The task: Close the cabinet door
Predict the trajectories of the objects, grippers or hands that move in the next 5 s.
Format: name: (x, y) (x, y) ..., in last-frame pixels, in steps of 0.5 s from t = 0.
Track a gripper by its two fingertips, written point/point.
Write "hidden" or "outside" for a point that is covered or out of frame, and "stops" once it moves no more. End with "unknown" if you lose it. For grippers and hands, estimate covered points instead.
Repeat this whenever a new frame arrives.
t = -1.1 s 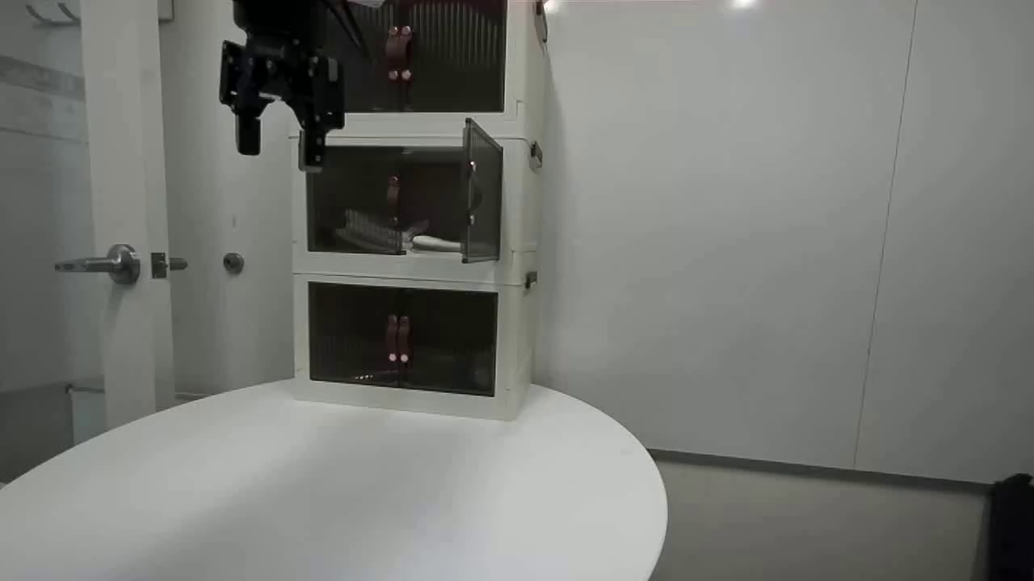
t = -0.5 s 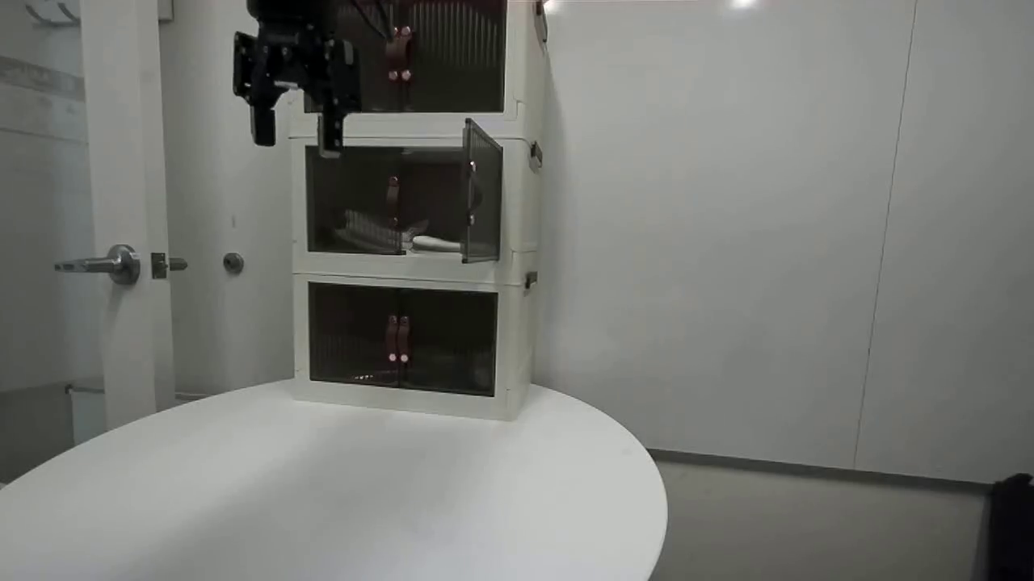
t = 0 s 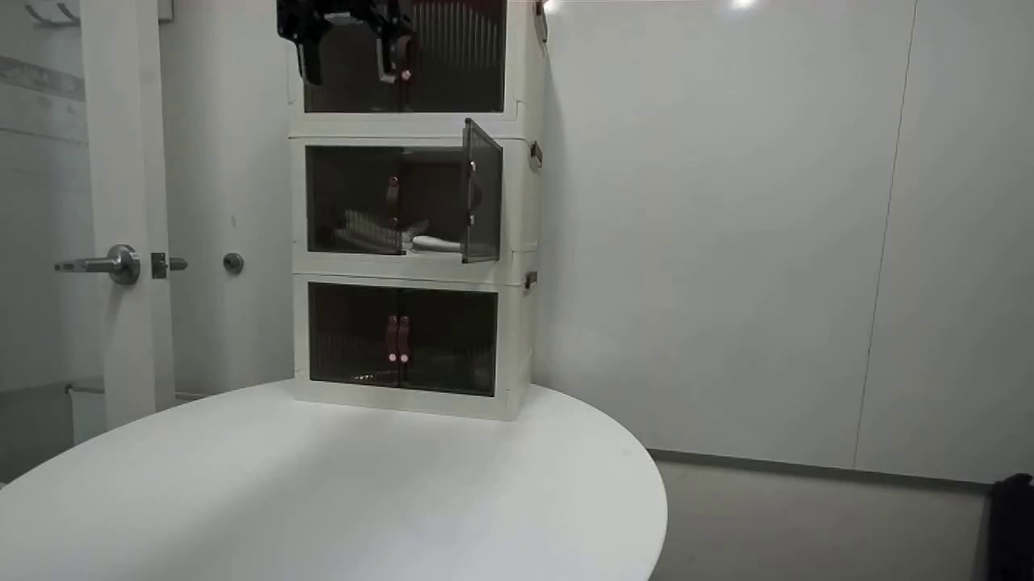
dark translucent cabinet door: (481, 194) (481, 194) (481, 194) (481, 194) (481, 194) (476, 194) (462, 196) (457, 197) stops
gripper: (386, 83)/(319, 87) (433, 53)/(363, 57) (474, 68)/(409, 75) (496, 101)/(436, 107) (495, 139)/(437, 140) (467, 150)/(409, 147) (436, 154)/(376, 149) (424, 151)/(364, 147) (404, 151)/(344, 144) (397, 151)/(337, 143) (404, 94)/(333, 82)

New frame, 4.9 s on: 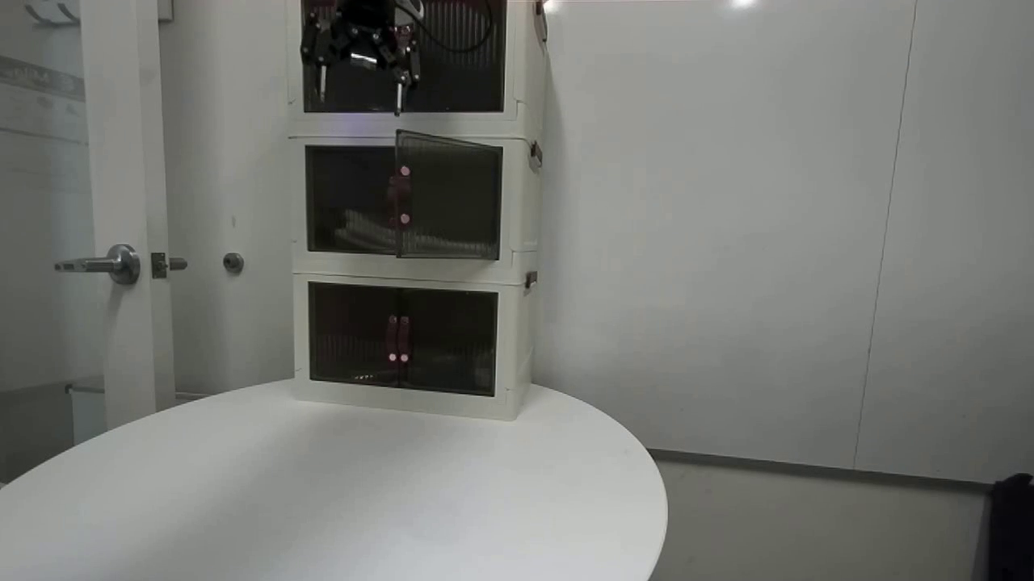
gripper: (398, 115)/(330, 102) (458, 70)/(387, 65) (484, 118)/(421, 117) (480, 158)/(428, 155) (483, 195)/(438, 198) (467, 204)/(421, 204) (452, 208)/(405, 205) (459, 211)/(414, 212) (463, 201)/(417, 204) (421, 147)/(365, 147) (336, 140)/(268, 129)

